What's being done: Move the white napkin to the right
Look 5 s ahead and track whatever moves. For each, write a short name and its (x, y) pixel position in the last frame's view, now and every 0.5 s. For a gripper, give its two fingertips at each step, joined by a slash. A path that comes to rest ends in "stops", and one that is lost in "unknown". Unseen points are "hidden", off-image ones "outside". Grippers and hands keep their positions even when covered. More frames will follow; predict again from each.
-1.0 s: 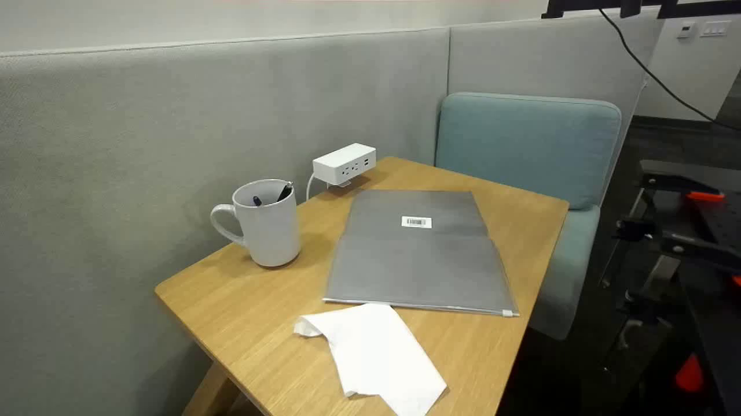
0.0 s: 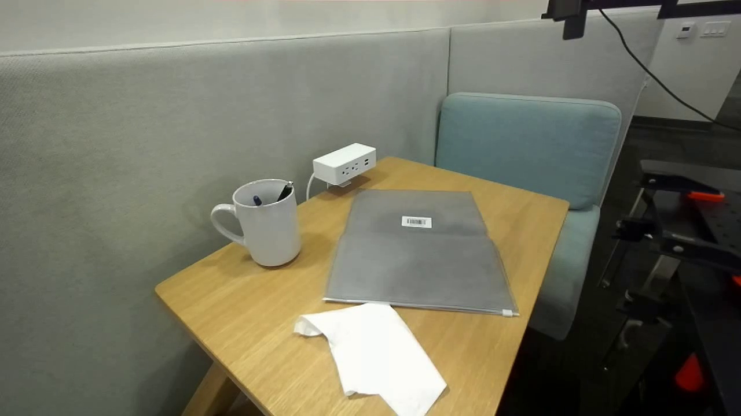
white napkin: (376, 355) (376, 355) (376, 355) (376, 355) (376, 355) (375, 355) (370, 356) (352, 357) (336, 343) (373, 231) (402, 172)
gripper: (567, 39)/(561, 21) (491, 120)/(471, 123) (468, 193)/(448, 217) (446, 201)/(423, 227) (393, 254)/(354, 289) (381, 298)/(341, 342) (370, 316)/(339, 351) (351, 325)/(342, 334) (338, 323)/(338, 324) (372, 206)/(371, 207) (428, 136)/(427, 136)

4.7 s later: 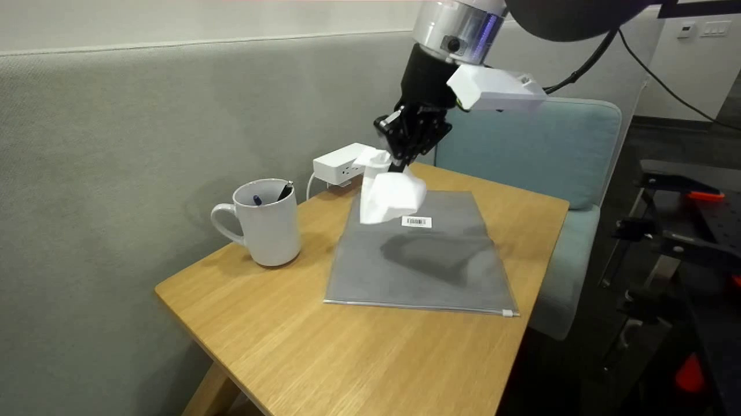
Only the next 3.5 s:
white napkin: (388, 188) (410, 164) (431, 139) (440, 130) (428, 140) (421, 156) (417, 170) (416, 173)
gripper: (396, 174)/(395, 174) (435, 124)/(434, 124) (449, 120)/(449, 120) (450, 123)/(449, 123) (439, 134)/(439, 134) (431, 152)/(427, 151) (439, 150)/(416, 148) (453, 134)/(419, 133)

